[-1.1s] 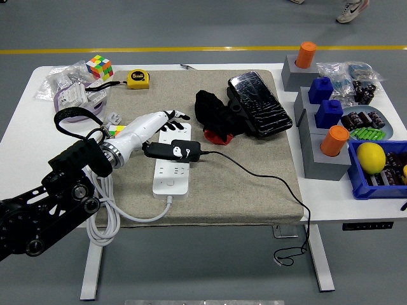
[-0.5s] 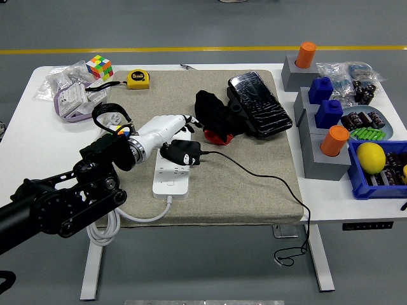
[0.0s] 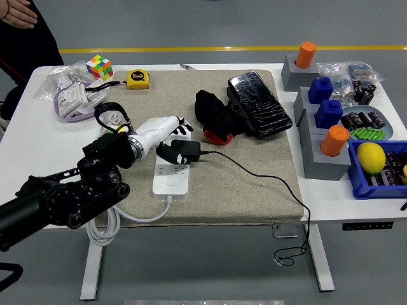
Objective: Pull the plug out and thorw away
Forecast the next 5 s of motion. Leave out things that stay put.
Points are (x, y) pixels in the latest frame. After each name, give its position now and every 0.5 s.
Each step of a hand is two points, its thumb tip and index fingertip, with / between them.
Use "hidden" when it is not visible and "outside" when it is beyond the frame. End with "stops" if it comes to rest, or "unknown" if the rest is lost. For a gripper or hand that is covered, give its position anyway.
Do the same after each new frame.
black power adapter plug: (186, 151) (186, 150) (192, 146) (208, 152) (219, 172) stops
white and black robot hand: (189, 161)/(193, 130) (191, 162)/(192, 137) (198, 156)/(198, 133) (214, 163)/(214, 137) (223, 182)/(226, 158) (220, 181)/(220, 148) (214, 166)/(205, 120) (169, 194)/(176, 173) (162, 209)/(168, 177) (166, 210)/(173, 182) (165, 208)/(172, 182)
human hand: (30, 3)/(37, 16) (121, 53)/(125, 67) (174, 106)/(174, 121) stops

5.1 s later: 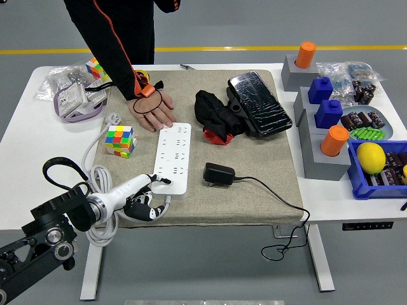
white and black robot hand: (164, 208)/(171, 182) (168, 165)/(171, 133) (127, 133)/(107, 100) (112, 119)/(86, 90) (109, 119)/(82, 90) (106, 121)/(78, 91) (105, 123)/(77, 91) (104, 123)/(77, 91) (105, 123)/(78, 92) (105, 125)/(79, 95) (105, 125)/(80, 96)
human hand: (173, 108)/(176, 121) (109, 55)/(99, 65) outside outside outside outside outside outside outside outside outside

